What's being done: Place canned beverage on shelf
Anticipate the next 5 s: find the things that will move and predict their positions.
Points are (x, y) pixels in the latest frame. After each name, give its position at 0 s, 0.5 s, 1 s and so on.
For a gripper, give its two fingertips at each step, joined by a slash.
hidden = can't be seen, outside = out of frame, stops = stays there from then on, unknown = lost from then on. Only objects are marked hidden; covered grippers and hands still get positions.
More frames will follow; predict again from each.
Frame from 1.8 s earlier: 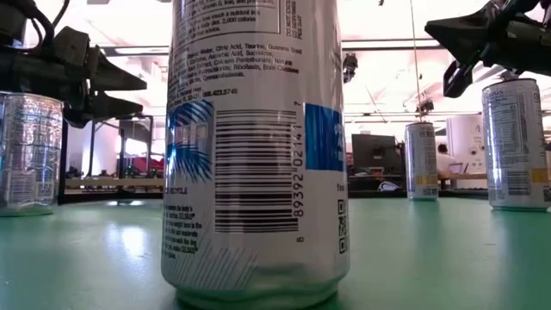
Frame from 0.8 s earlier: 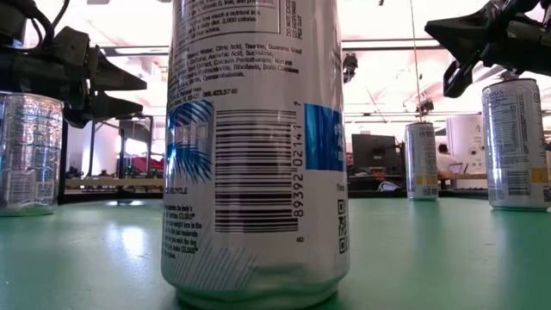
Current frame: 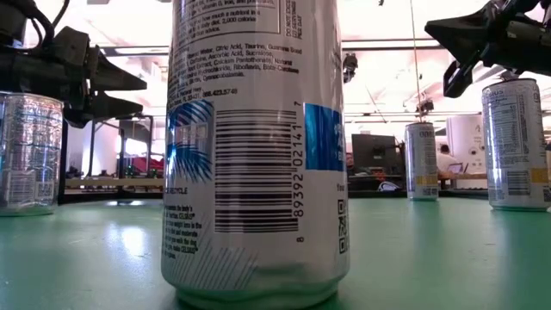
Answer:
robot's left gripper: (141, 106)/(146, 87) (141, 106)/(146, 87) (141, 106)/(146, 87) (141, 106)/(146, 87) (141, 106)/(146, 87) (141, 106)/(146, 87) (141, 104)/(146, 84) (138, 83)/(146, 67) (134, 60)/(149, 43) (121, 64)/(150, 49) (88, 71)/(133, 64)

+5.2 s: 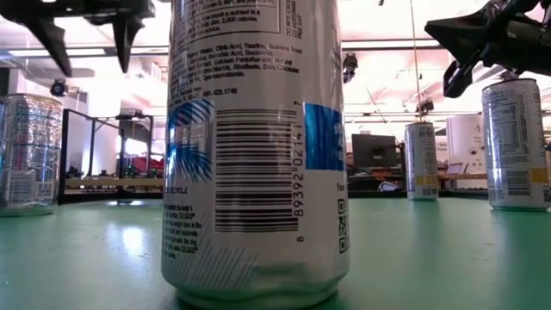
blue and silver Red Bull can: (30, 155) (30, 155) (30, 155) (30, 155) (30, 155) (48, 156) (42, 141) (44, 136) (54, 139) (66, 143) (84, 159)
robot's left gripper: (69, 79)/(121, 76) (24, 87)/(91, 93) outside/(75, 103) outside/(79, 129) outside/(71, 136) (32, 134)/(75, 135) (27, 118)/(73, 121) (25, 108)/(62, 117) (51, 116)/(81, 126) (64, 118)/(83, 130) (88, 139)/(99, 146)

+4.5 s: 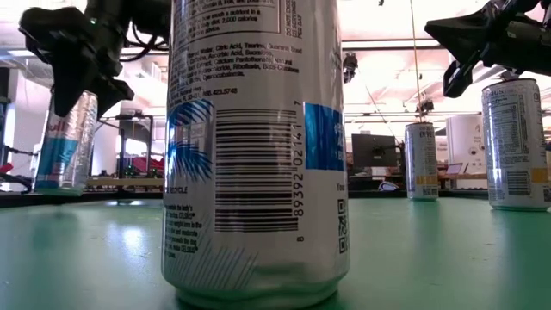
blue and silver Red Bull can: (66, 143) (84, 159) (124, 158) (122, 162) (121, 164) (120, 164) (116, 164) (116, 164) (116, 164) (109, 161) (103, 158)
robot's left gripper: (64, 118)/(83, 130) (88, 139)/(99, 146) (123, 140)/(129, 144) (119, 145)/(127, 148) (113, 147)/(141, 148) (118, 141)/(158, 142) (96, 125)/(150, 132) (96, 122)/(136, 132) (105, 131)/(135, 143) (113, 142)/(136, 148) (100, 135)/(128, 140)

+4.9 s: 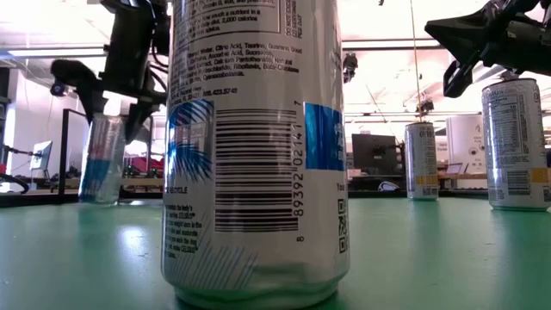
blue and silver Red Bull can: (102, 159) (105, 154) (107, 149) (107, 147) (104, 149) (112, 151) (129, 155) (147, 162) stops
robot's left gripper: (98, 138)/(126, 144) (102, 128)/(132, 133) (86, 124)/(114, 132) (83, 125)/(114, 134) (81, 124)/(112, 134) (83, 136)/(113, 147) (114, 132)/(138, 139) (123, 144)/(148, 150) (125, 141)/(160, 148) (122, 137)/(173, 142) (132, 126)/(182, 120)

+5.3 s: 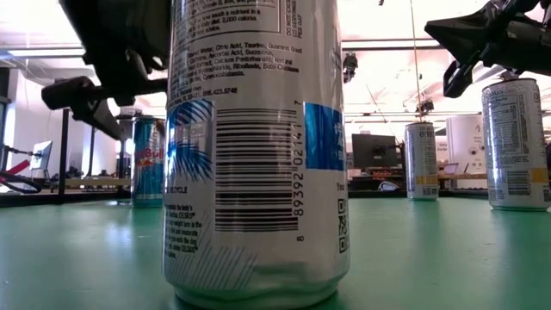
blue and silver Red Bull can: (150, 163) (150, 163) (149, 162) (151, 153) (145, 136) (132, 117) (133, 125) (143, 136) (142, 140) (137, 144) (138, 147)
robot's left gripper: (127, 144)/(176, 138) (133, 157)/(178, 151) (146, 148)/(175, 147) (155, 146)/(177, 146) (151, 96)/(173, 96) (126, 101)/(149, 104) (121, 115)/(144, 116) (134, 132)/(154, 133) (131, 130)/(150, 133) (123, 131)/(143, 133) (127, 141)/(146, 142)

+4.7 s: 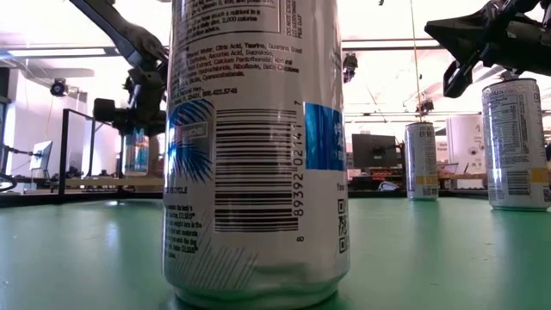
robot's left gripper: (125, 136)/(144, 137) (127, 141)/(146, 143) (126, 143)/(145, 145) (119, 151)/(143, 155) (116, 155)/(149, 159) (115, 161)/(157, 161) (123, 153)/(170, 149) (69, 131)/(135, 124) outside/(48, 89) outside outside

